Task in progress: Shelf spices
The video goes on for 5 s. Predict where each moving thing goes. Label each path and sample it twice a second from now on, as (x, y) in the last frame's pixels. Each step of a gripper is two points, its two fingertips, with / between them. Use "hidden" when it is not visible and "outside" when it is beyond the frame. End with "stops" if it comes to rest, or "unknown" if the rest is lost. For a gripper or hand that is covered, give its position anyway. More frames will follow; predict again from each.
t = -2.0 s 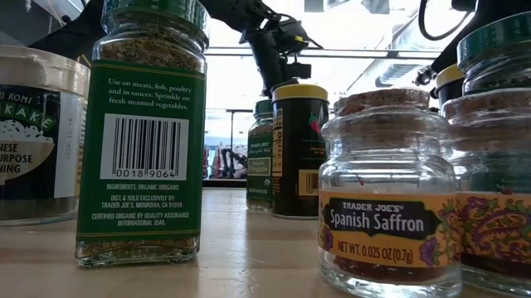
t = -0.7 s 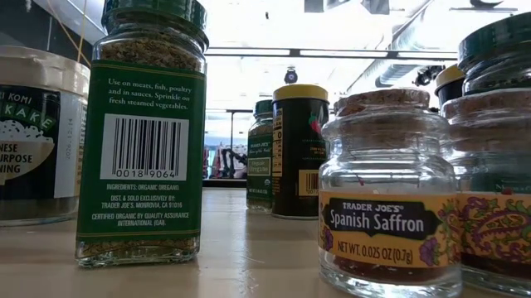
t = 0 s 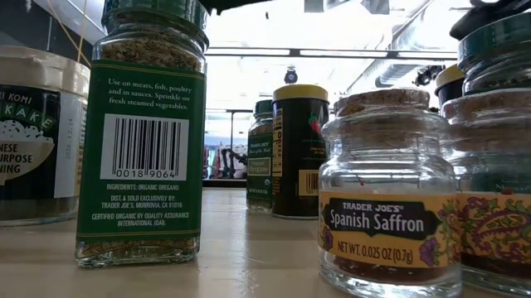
robot's left gripper: outside (286, 4)/outside outside (283, 1)/outside stops
robot's right gripper: outside/(492, 82) outside outside outside outside outside (410, 69)/(401, 74) (381, 130)/(379, 132) (362, 139)/(361, 140) (357, 138)/(355, 139) (355, 137)/(353, 138)

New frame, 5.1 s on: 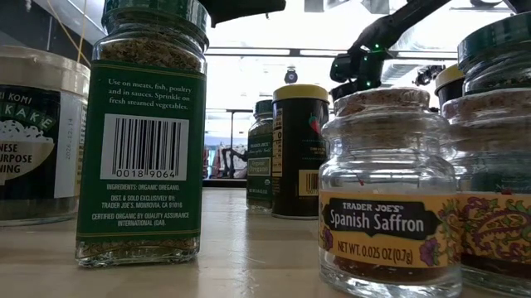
black spice can with yellow lid: (468, 147) (468, 147) (468, 147) (468, 147) (468, 147) (468, 147) (468, 147) (442, 96) (393, 98) (381, 123) hidden
robot's right gripper: (357, 138)/(355, 138) (361, 135)/(358, 135) (360, 100)/(359, 99) (387, 11)/(369, 26) (523, 14)/(430, 48) outside/(418, 80) outside/(435, 108) (467, 61)/(411, 71) (394, 70)/(380, 71) (378, 110)/(372, 112) (374, 127)/(370, 128)

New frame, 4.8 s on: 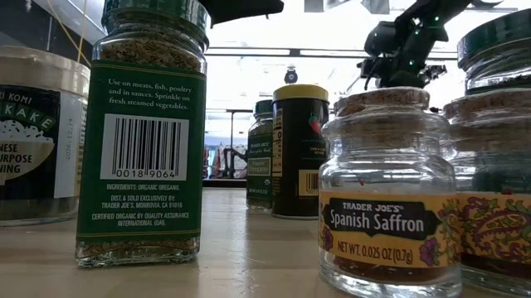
robot's left gripper: (284, 4)/outside (285, 3)/outside (285, 3)/outside (285, 3)/outside (285, 3)/outside (285, 3)/outside outside outside outside outside outside
robot's right gripper: (378, 124)/(373, 125) (371, 129)/(367, 128) (371, 130)/(368, 128) (371, 130)/(367, 126) (370, 128)/(365, 123) (379, 110)/(373, 109) (380, 132)/(378, 132) (373, 137)/(372, 136) (372, 115)/(370, 115) outside outside

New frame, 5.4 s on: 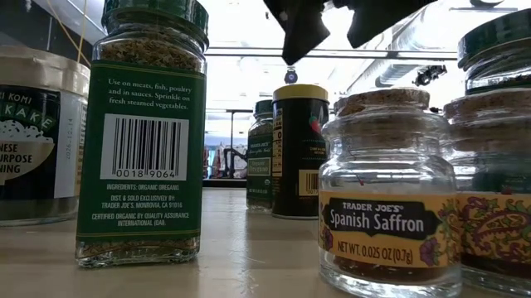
black spice can with yellow lid: (300, 151) (310, 153) (320, 155) (326, 156) (329, 157) (332, 157) stops
robot's right gripper: (358, 37)/(295, 55) (371, 79)/(321, 87) (377, 79)/(346, 84) (366, 45)/(328, 67) (394, 106)/(363, 115) (370, 94)/(353, 101) (373, 75)/(339, 92) (393, 124)/(374, 122) (356, 85)/(349, 89) (345, 71)/(335, 85) (329, 81)/(327, 94)

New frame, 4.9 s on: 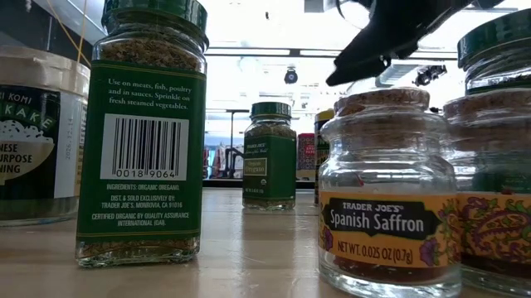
robot's left gripper: outside outside outside outside outside outside outside outside outside outside (237, 1)/outside
robot's right gripper: (336, 66)/(328, 83) (322, 104)/(326, 116) (320, 117)/(326, 127) (345, 107)/(346, 115) (386, 93)/(385, 94) (371, 115)/(372, 116) (373, 120)/(374, 121) (368, 114)/(369, 113) (376, 84)/(370, 87) (401, 143)/(400, 142) (395, 146)/(394, 144)

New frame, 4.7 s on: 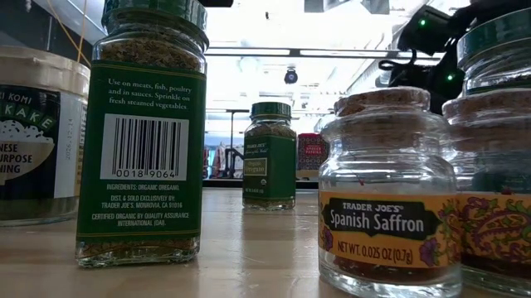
oregano jar with green lid: (270, 157) (270, 157) (270, 157) (270, 157) (270, 157) (270, 157) (270, 157) (270, 157) (276, 157) (287, 156) (293, 157)
robot's left gripper: (235, 0)/outside (237, 1)/outside (237, 1)/outside outside outside outside outside (248, 75)/(226, 60) (261, 132)/(245, 134) (305, 115)/(294, 116) (335, 101)/(344, 98)
robot's right gripper: (396, 146)/(397, 145) (391, 144)/(390, 142) (396, 142)/(396, 139) (381, 59)/(377, 64) outside outside outside outside outside outside outside

